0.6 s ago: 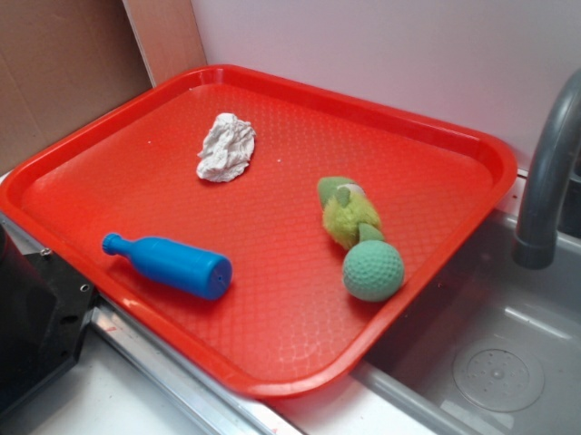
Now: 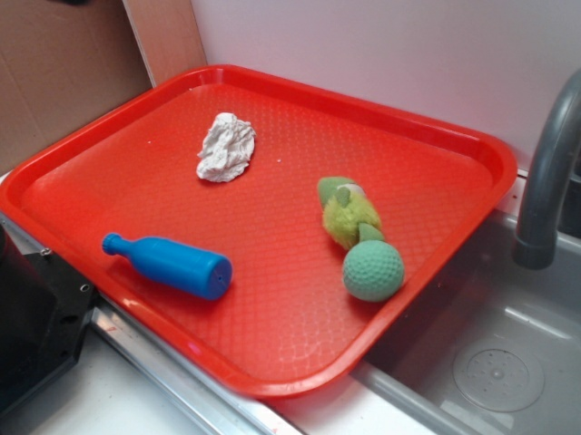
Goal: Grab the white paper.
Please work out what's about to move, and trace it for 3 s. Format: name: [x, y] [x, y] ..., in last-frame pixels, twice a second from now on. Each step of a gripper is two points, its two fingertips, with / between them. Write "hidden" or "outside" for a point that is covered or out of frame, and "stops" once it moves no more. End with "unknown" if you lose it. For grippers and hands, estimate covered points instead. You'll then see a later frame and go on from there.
crumpled white paper: [226, 148] [226, 148] [229, 149] [248, 149] [233, 135] [166, 83] [74, 12]
robot's right gripper: outside [151, 61]/[202, 64] [214, 143]/[263, 156] [243, 152]/[278, 162] [245, 156]/[263, 162] [180, 83]/[195, 88] outside

